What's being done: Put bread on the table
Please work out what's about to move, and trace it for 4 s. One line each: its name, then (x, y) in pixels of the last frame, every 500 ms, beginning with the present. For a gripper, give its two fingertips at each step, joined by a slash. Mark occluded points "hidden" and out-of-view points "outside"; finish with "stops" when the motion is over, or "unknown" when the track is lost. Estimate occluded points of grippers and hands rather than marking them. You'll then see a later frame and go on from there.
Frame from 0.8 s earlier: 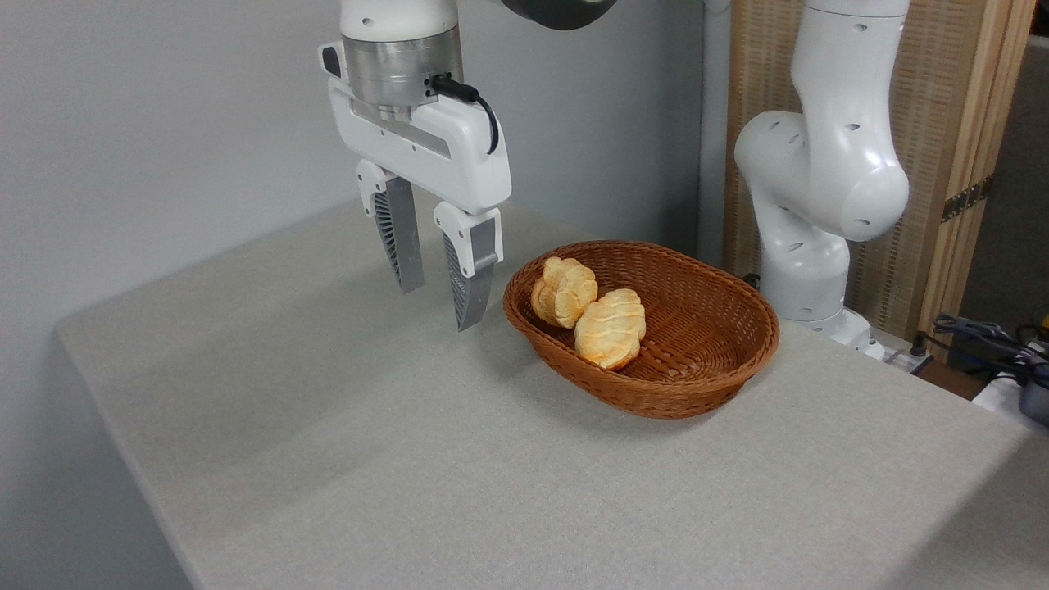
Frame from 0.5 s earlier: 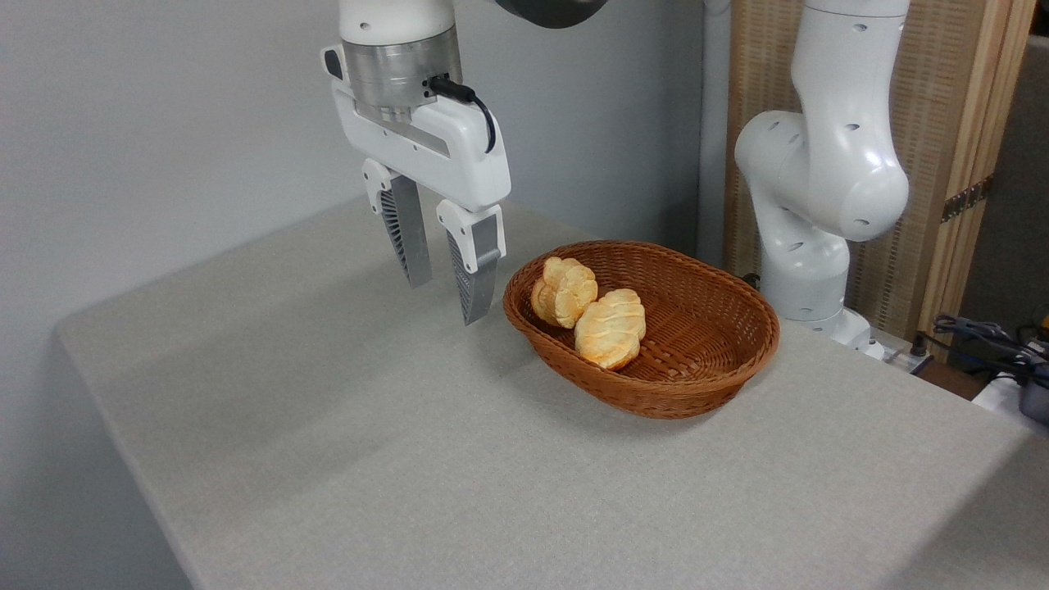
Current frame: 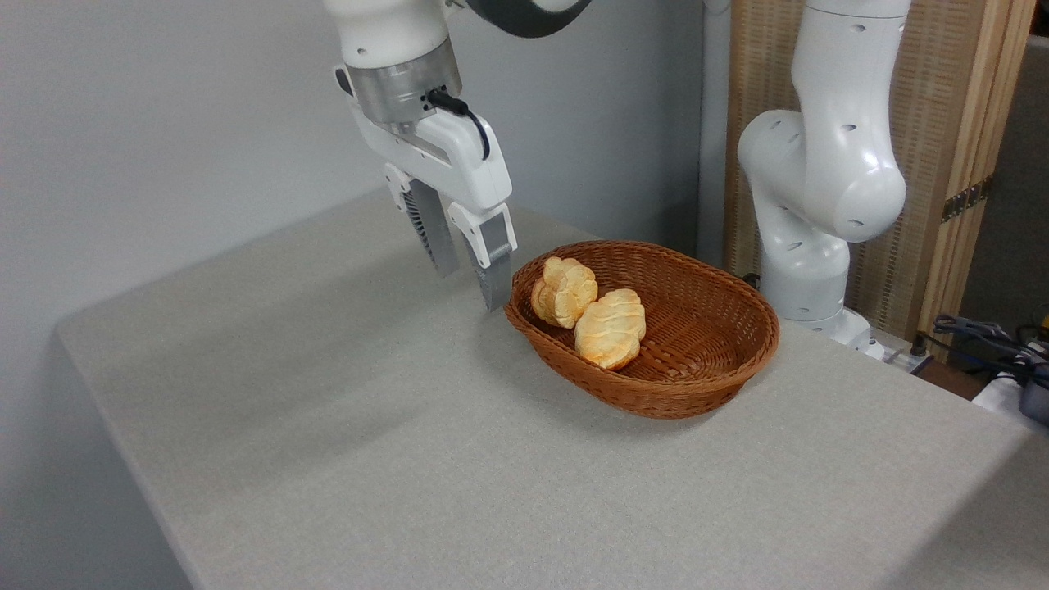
round knotted bread roll: (564, 292) (564, 292) (564, 292) (566, 293) (568, 292) (550, 274) (469, 293) (444, 336) (431, 368)
robot gripper: (448, 274)/(497, 308) (498, 271)/(533, 302) (549, 269)/(570, 296) (562, 280)/(574, 302) (564, 289)/(571, 303) (543, 271)/(549, 281) (461, 288)/(470, 300) (436, 331)/(446, 343) (429, 350)/(450, 373)

